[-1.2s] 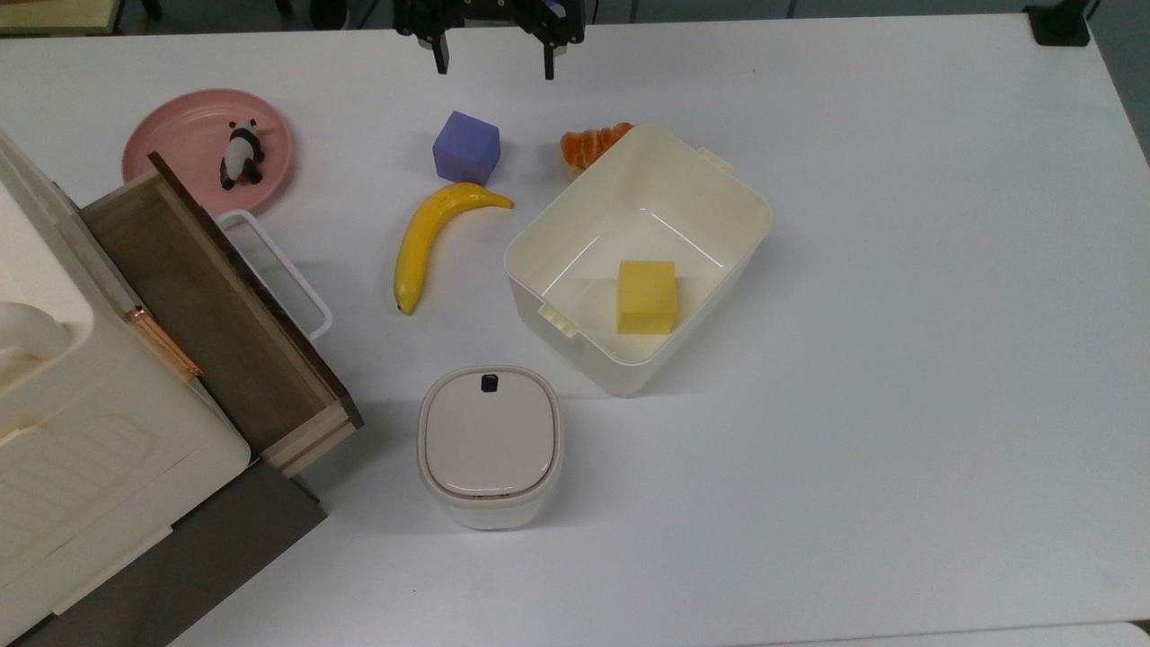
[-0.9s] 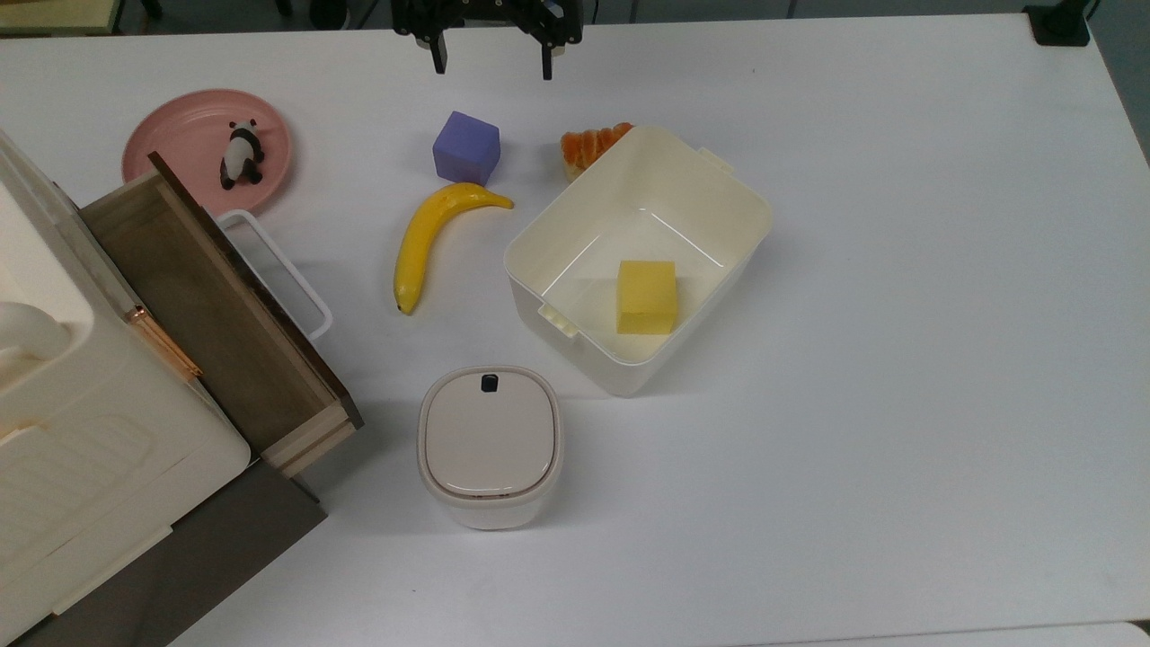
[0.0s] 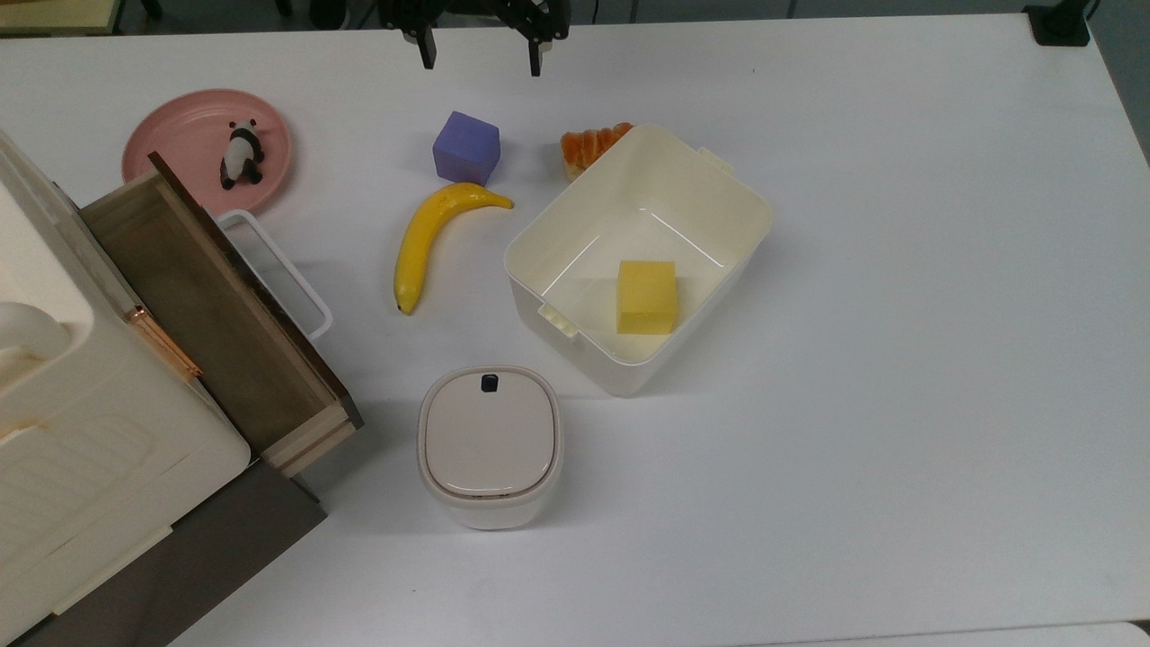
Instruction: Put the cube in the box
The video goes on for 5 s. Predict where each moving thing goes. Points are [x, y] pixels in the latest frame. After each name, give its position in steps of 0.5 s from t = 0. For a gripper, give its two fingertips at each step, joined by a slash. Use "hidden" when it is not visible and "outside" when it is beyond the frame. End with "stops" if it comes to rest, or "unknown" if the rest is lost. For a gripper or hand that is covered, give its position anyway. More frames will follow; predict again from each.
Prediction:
gripper: [433, 60]/[529, 66] [417, 49]/[513, 57] [430, 38]/[521, 41] [454, 65]/[535, 72] [411, 81]/[482, 95] [413, 109]/[481, 124] [427, 136]/[493, 150] [430, 138]/[498, 151] [430, 137]/[498, 151] [432, 139]/[499, 152] [445, 147]/[489, 156]

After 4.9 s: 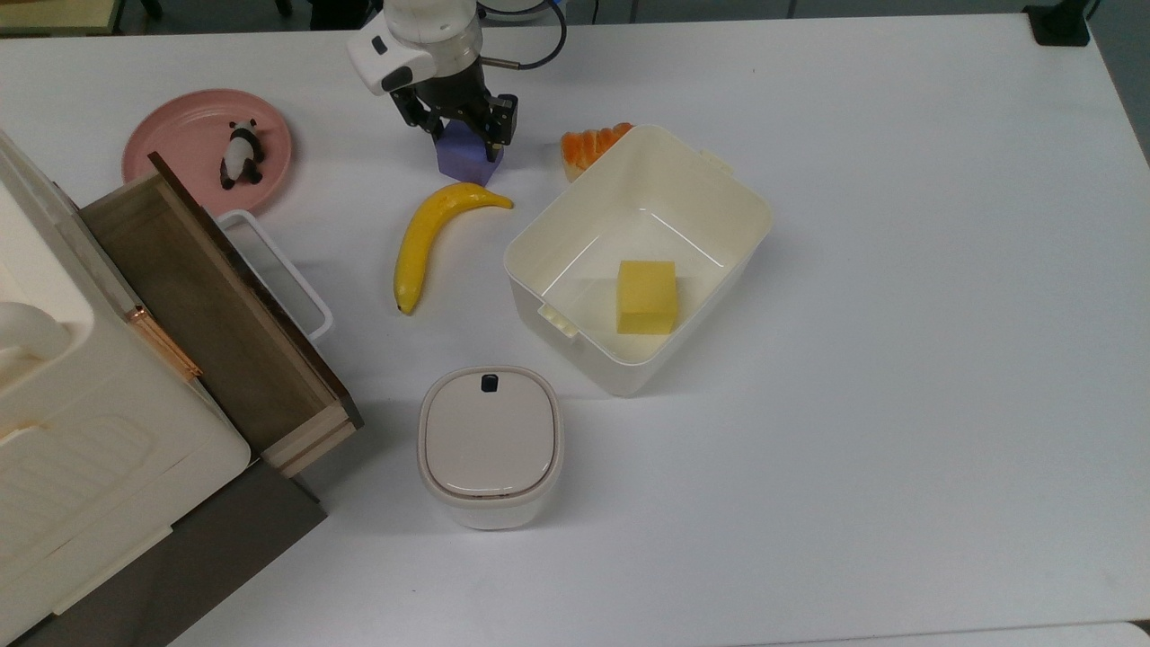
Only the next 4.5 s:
purple cube: [469, 153] [469, 155] [504, 163] [570, 167] [577, 270] [577, 281] stops
gripper: [442, 146]/[491, 155] [445, 148]/[487, 157] [474, 155]/[520, 164] [539, 152]/[591, 159] [539, 164]/[626, 177] [514, 116]/[602, 134] [441, 43]/[537, 56] [420, 38]/[518, 47] [405, 36]/[505, 45] unknown

